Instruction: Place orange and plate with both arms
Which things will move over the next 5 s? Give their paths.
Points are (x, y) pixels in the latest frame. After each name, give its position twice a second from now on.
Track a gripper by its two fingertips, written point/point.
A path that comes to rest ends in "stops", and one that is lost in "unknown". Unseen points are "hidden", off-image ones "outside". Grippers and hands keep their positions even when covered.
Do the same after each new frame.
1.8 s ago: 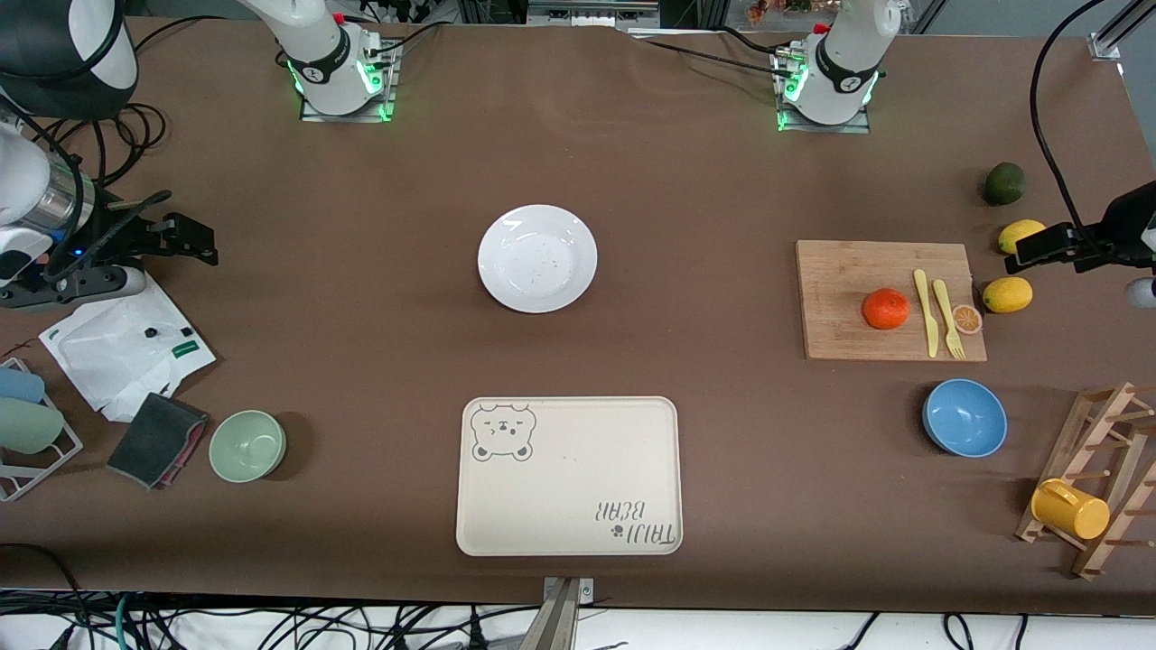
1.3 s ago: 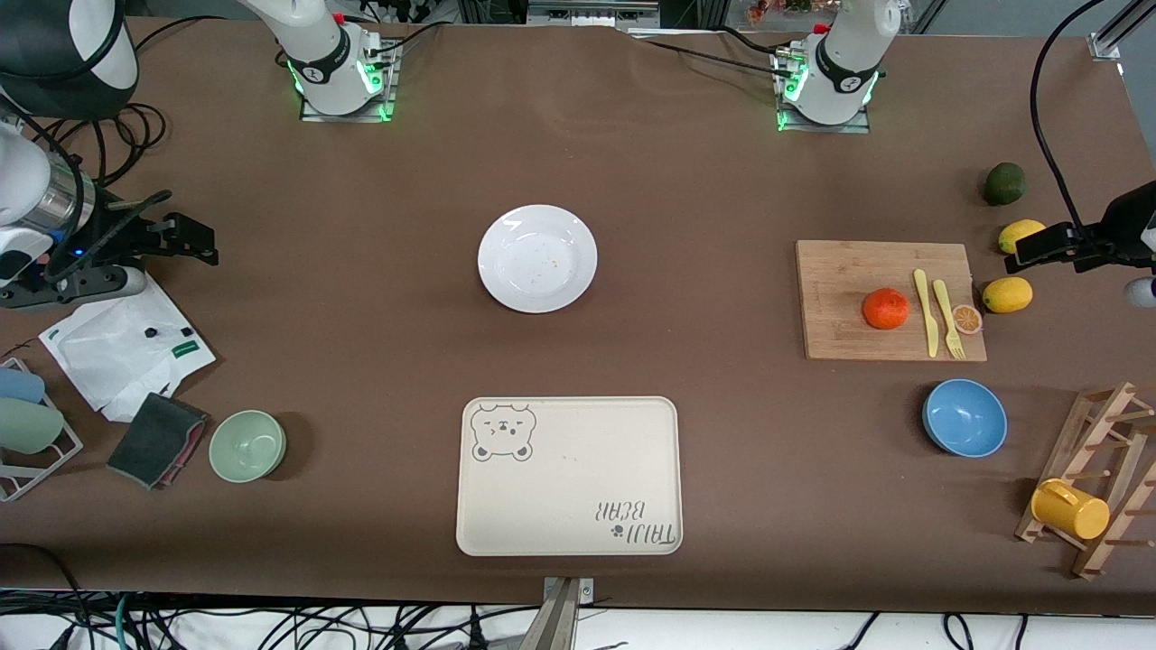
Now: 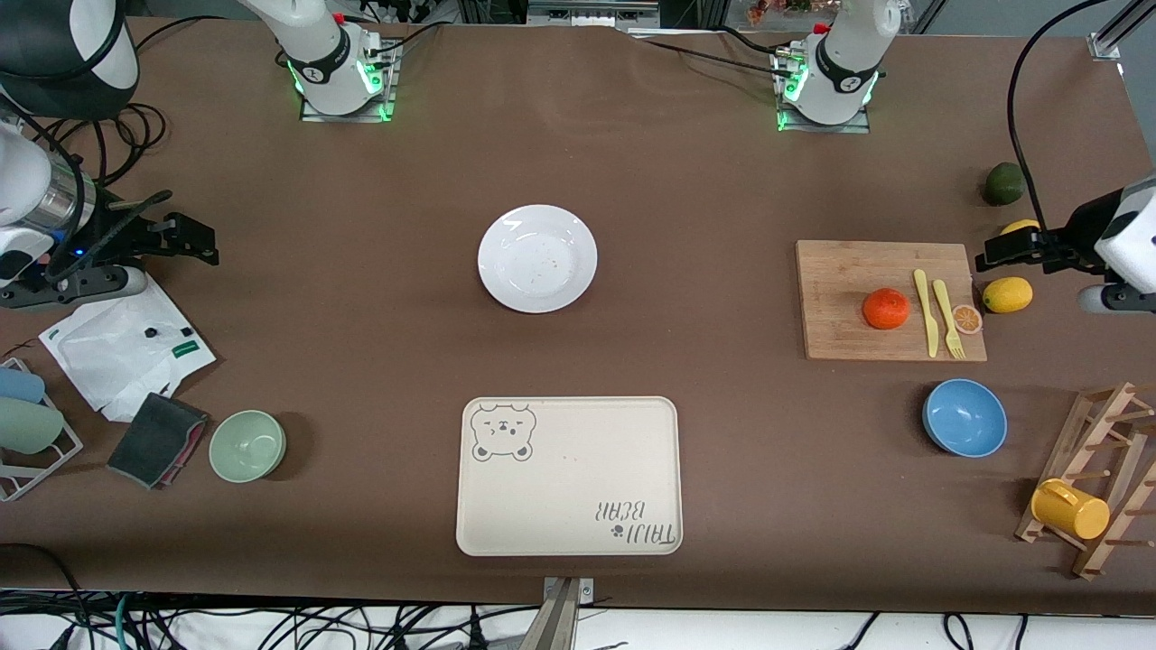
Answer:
orange: (885, 309) (885, 309) (885, 309) (884, 309) (880, 311) (878, 311) (853, 309) hidden hidden hidden hidden
robot's left gripper: (980, 264)/(1042, 266) (941, 287)/(997, 288) (897, 304)/(948, 306) (863, 304)/(912, 307) (864, 305)/(913, 309) (861, 307)/(902, 309) (842, 309)/(881, 309) (733, 297)/(774, 285) (578, 265)/(615, 247) (519, 247)/(551, 227) (519, 260)/(556, 236)

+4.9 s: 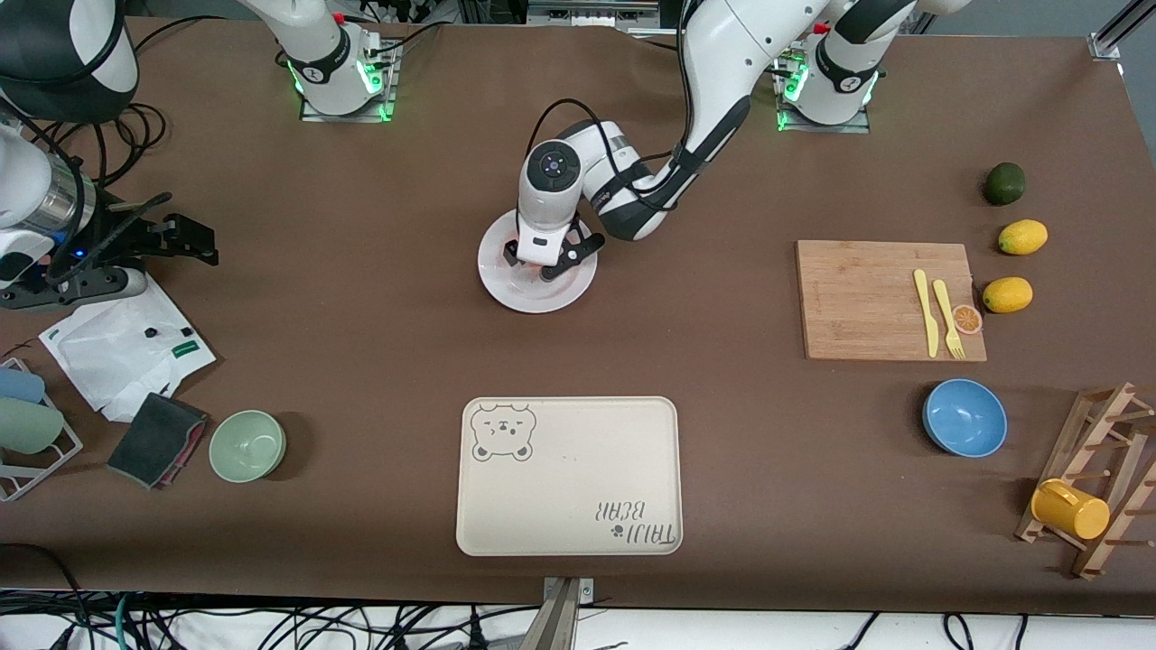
robot's left gripper: (521, 257)/(556, 235) (546, 287)/(584, 257) (671, 304)/(721, 278) (845, 316)/(907, 304) (966, 284)/(1039, 284) (953, 273)/(1024, 274) (953, 266)/(1024, 267) (967, 280)/(1039, 280) (992, 287)/(1061, 284) stops
robot's right gripper: (148, 270)/(213, 259) (149, 270)/(214, 259) (158, 271)/(223, 259) (252, 285)/(300, 267) (319, 294)/(353, 274) (362, 281)/(387, 263) (421, 272)/(445, 254) (449, 269)/(469, 254) (466, 268)/(487, 256) (476, 266)/(497, 256) (485, 266)/(500, 259)

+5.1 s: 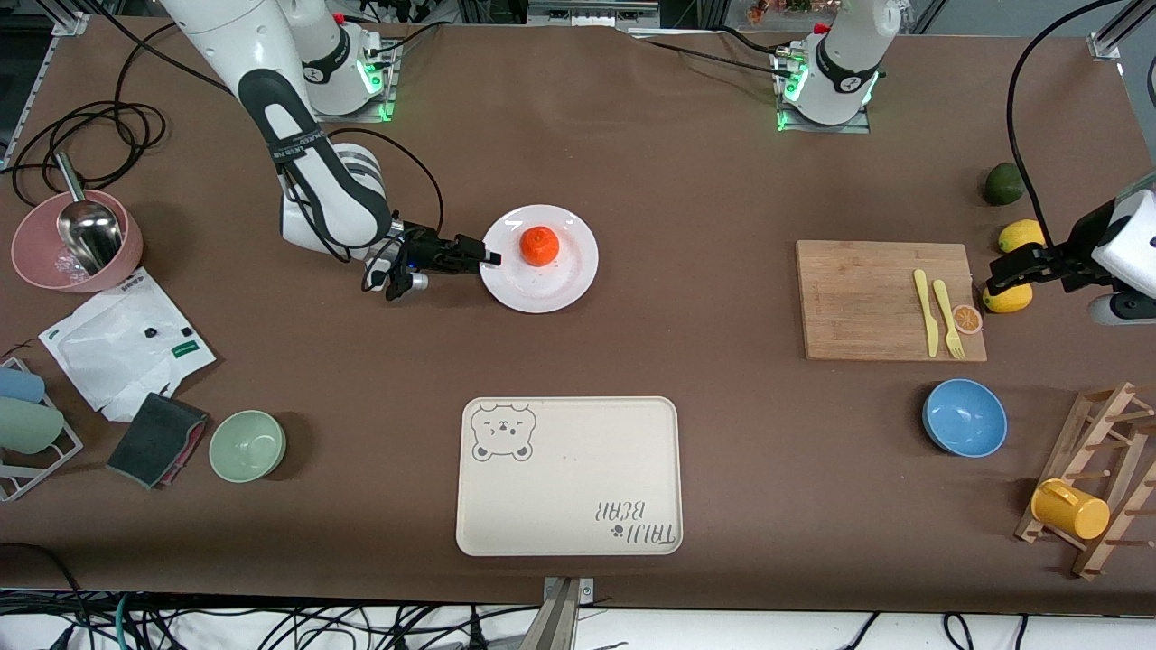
orange: (538, 246) (539, 246) (540, 246) (541, 246) (546, 257) (554, 287) (563, 316) (571, 379) (575, 444) (569, 454) (572, 454)
white plate: (538, 258) (539, 258) (540, 258) (541, 258) (545, 270) (552, 300) (560, 330) (566, 393) (570, 459) (563, 467) (564, 468)
robot's right gripper: (486, 266)/(500, 259) (489, 265)/(500, 259) (493, 263)/(500, 258) (496, 261)/(499, 259) (498, 260)/(499, 259) (500, 267)/(501, 266) (510, 309)/(511, 309) (523, 385)/(524, 386) (522, 440)/(523, 441) (516, 450)/(517, 450) (510, 446)/(521, 450)

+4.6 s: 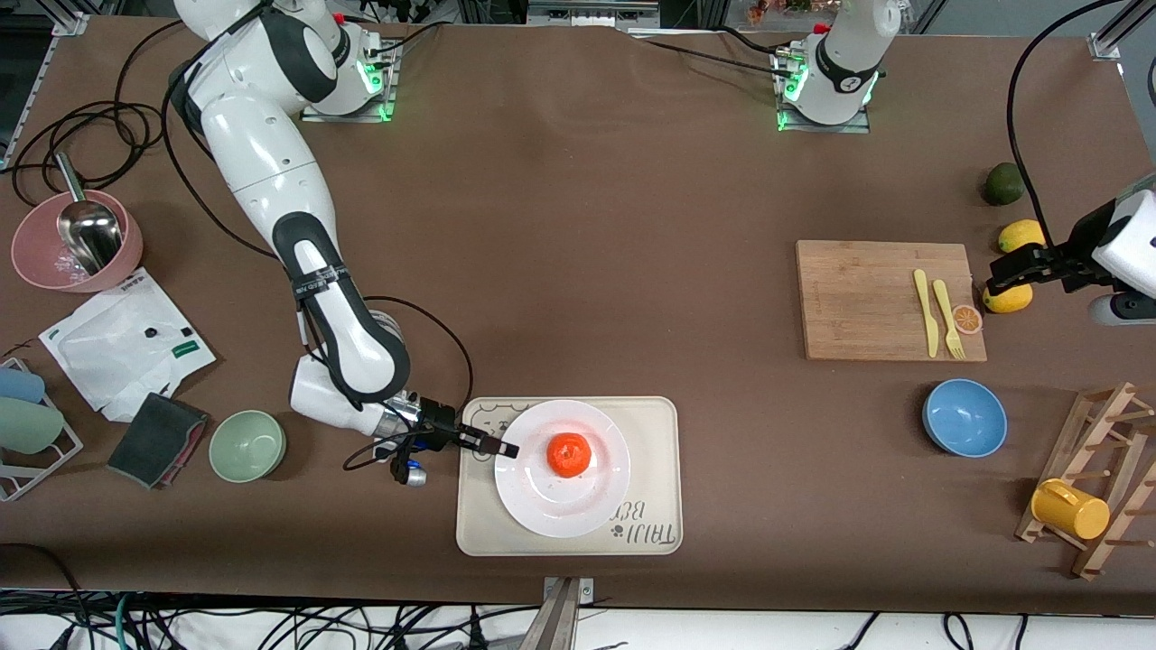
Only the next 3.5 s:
robot's right gripper: (516, 450)/(517, 450) (508, 444)/(522, 448) (487, 429)/(512, 430) (442, 397)/(477, 390) (361, 349)/(404, 333) (248, 292)/(303, 276) (191, 237)/(256, 224) (179, 229)/(246, 216)

